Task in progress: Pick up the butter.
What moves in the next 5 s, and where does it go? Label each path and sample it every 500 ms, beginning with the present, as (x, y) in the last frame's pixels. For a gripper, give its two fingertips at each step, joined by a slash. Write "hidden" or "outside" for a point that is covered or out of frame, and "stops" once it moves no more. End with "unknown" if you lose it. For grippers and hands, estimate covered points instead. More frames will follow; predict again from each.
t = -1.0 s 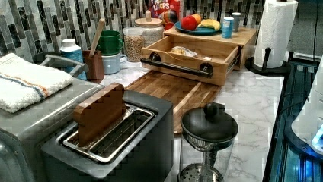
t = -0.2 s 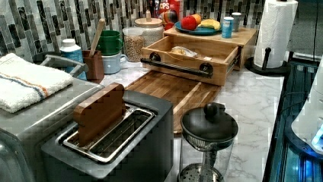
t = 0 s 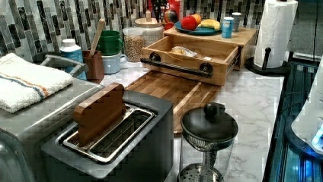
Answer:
white wrapped butter: (206, 61) (206, 61) (206, 61) (206, 61) (206, 61) (206, 61) (206, 61) (206, 61) (206, 61) (209, 62) (215, 60)
black robot gripper: (158, 23)/(162, 21) (176, 22)/(180, 21) (190, 16)/(195, 15) (190, 19)/(209, 20) (186, 31)/(209, 33) (191, 50)/(214, 51) (197, 60)/(222, 62) (199, 60)/(216, 62) (202, 61)/(211, 62) (207, 61)/(214, 63) (211, 60)/(221, 61)

